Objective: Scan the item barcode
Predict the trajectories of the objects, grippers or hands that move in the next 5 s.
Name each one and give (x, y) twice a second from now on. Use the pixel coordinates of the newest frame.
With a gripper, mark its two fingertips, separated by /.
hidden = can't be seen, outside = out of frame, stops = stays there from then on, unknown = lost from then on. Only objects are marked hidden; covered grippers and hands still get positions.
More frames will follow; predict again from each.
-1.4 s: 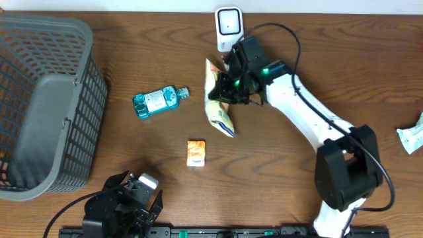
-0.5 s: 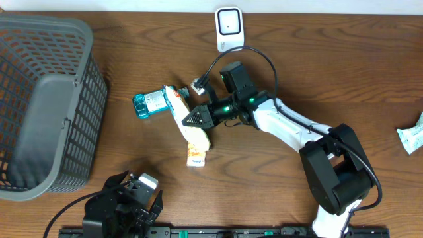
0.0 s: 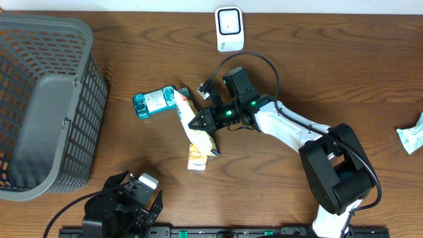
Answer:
white and yellow snack bag: (195, 124) (199, 121) (203, 119) (208, 119) (212, 125) (221, 129) (225, 131) (220, 132) (221, 133) (239, 137) (258, 141)
robot's right gripper: (190, 126)/(191, 126) (205, 122)/(205, 122) (217, 106)/(217, 106) (203, 115)/(203, 115) (209, 127)/(210, 128) (233, 126)/(233, 126) (234, 121)/(244, 124) (219, 125)/(233, 124) (229, 127)/(229, 127) (263, 131)/(263, 131) (252, 130)/(281, 138)

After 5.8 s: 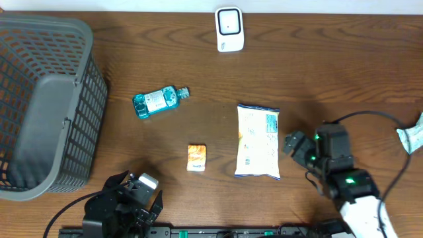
white and yellow snack bag: (258, 141) (258, 141) (256, 141) (264, 138) (278, 137) (294, 139) (297, 136) (299, 134) (292, 123) (285, 113) (274, 97)
robot's right gripper: (286, 136)/(311, 153) (259, 128)/(281, 140) (257, 134)/(267, 139) (258, 141)/(258, 141) (298, 129)/(298, 129) (303, 136)/(303, 136) (304, 129)/(304, 129) (307, 123)/(307, 123) (317, 107)/(317, 107) (304, 97)/(304, 97) (278, 86)/(278, 86)

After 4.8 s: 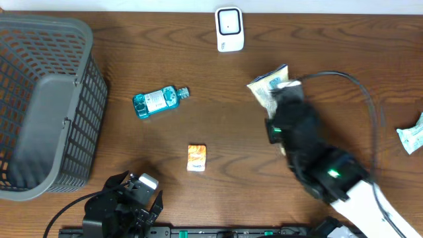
white and yellow snack bag: (280, 107) (264, 81) (235, 61) (221, 53) (216, 43) (211, 33) (206, 23) (205, 30) (208, 31) (232, 29) (306, 39)
robot's right gripper: (282, 100)/(282, 100) (254, 71)/(254, 71) (223, 55)/(223, 55) (210, 50)/(210, 50) (203, 26)/(203, 26) (207, 18)/(207, 18) (198, 21)/(198, 21) (197, 36)/(197, 36) (197, 34)/(197, 34) (223, 25)/(223, 25) (319, 44)/(319, 44)

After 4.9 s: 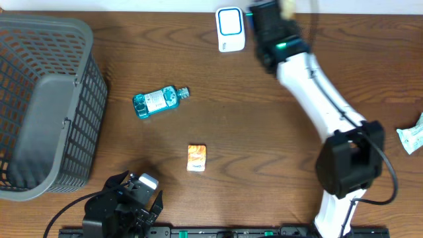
white and yellow snack bag: (286, 23) (368, 87) (396, 109) (388, 101) (378, 96) (375, 94) (375, 94) (375, 94) (375, 95) (380, 95) (392, 95)
robot's right gripper: (297, 33)/(297, 33) (393, 85)/(393, 85) (394, 84)/(421, 104) (307, 55)/(332, 74) (204, 130)/(231, 132) (221, 134)/(240, 135) (284, 94)/(310, 110) (339, 93)/(352, 107) (351, 105)/(351, 105) (345, 95)/(345, 95) (353, 99)/(353, 99)

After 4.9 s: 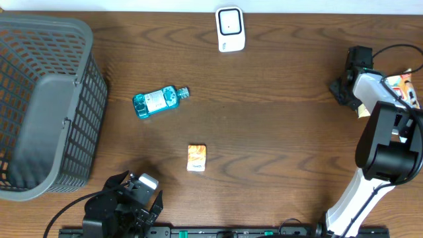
white and yellow snack bag: (389, 95) (404, 95) (406, 95) (403, 95) stops
robot's right gripper: (348, 97)/(348, 97) (374, 111)/(378, 115) (305, 86)/(319, 104) (239, 119)/(254, 124) (204, 141)/(213, 128) (189, 154)/(191, 141) (190, 156)/(191, 148) (190, 158)/(190, 149) (189, 168)/(192, 141) (189, 165)/(191, 141) (189, 161)/(191, 144)

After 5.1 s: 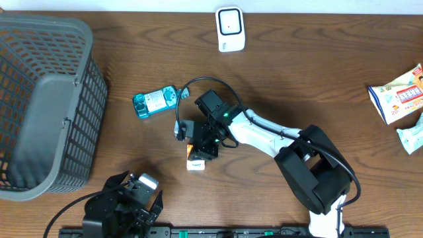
small orange tissue pack: (196, 157) (194, 162) (192, 161) (192, 161) (192, 161) (192, 163) (190, 159) (188, 151) stops
robot's right gripper: (189, 159)/(191, 146) (189, 151)/(189, 151) (202, 128)/(205, 128) (191, 156)/(201, 136) (189, 164)/(192, 141) (190, 156)/(191, 151) (188, 154)/(188, 154) (218, 121)/(218, 121) (196, 127)/(216, 122) (185, 139)/(202, 135) (187, 142)/(202, 140)

